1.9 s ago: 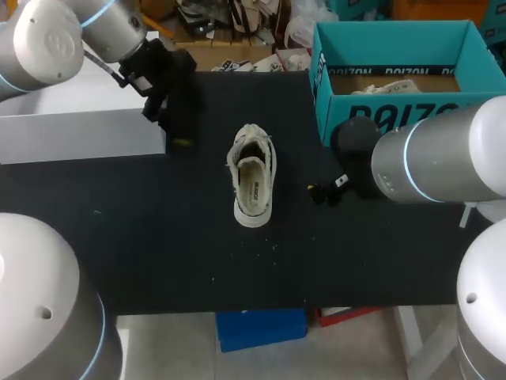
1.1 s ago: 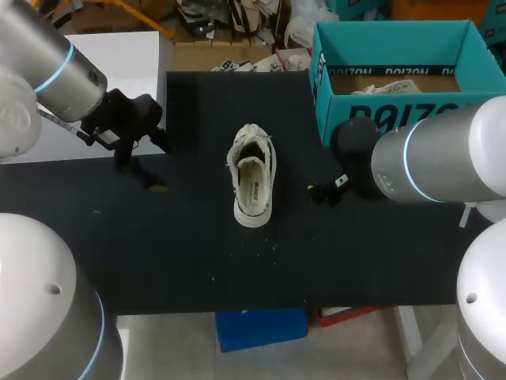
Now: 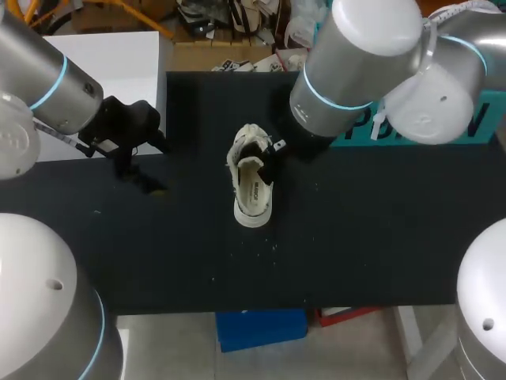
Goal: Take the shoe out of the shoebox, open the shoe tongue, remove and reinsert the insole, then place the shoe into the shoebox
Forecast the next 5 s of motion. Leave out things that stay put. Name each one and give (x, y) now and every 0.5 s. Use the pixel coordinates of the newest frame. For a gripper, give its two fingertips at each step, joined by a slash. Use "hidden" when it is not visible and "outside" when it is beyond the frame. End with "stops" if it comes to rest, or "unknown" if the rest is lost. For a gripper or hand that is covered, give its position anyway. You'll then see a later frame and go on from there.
white canvas sneaker: (252, 175) (252, 175) (252, 175) (252, 175) (252, 175) (252, 175) (251, 171) (281, 155) (311, 139) (341, 113) (374, 68)
robot's right gripper: (266, 180)/(302, 160) (263, 165)/(298, 158) (262, 156)/(283, 154) (262, 158)/(281, 157) (261, 166)/(281, 164) (265, 174)/(274, 173) (262, 166)/(263, 166) (305, 149)/(305, 149) (326, 123)/(326, 123) (341, 103)/(341, 103) (374, 56)/(374, 56)

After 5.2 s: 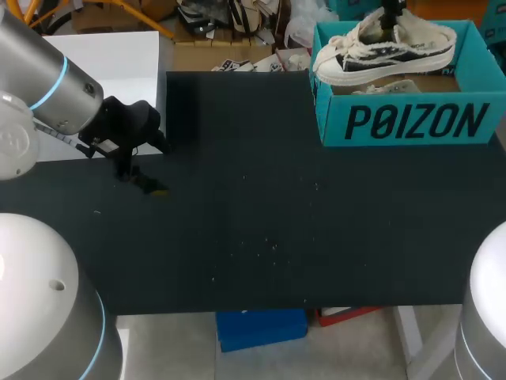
white canvas sneaker: (386, 51) (398, 33) (404, 35) (399, 48) (395, 61) (391, 68) (388, 75) stops
robot's right gripper: (383, 38)/(383, 38) (398, 20)/(397, 20) (404, 22)/(404, 21) (400, 29)/(400, 29) (396, 48)/(396, 48) (389, 65)/(389, 65) (387, 70)/(386, 68) (391, 68)/(389, 57) (402, 46)/(400, 39) (403, 39)/(403, 36) (385, 82)/(387, 78)

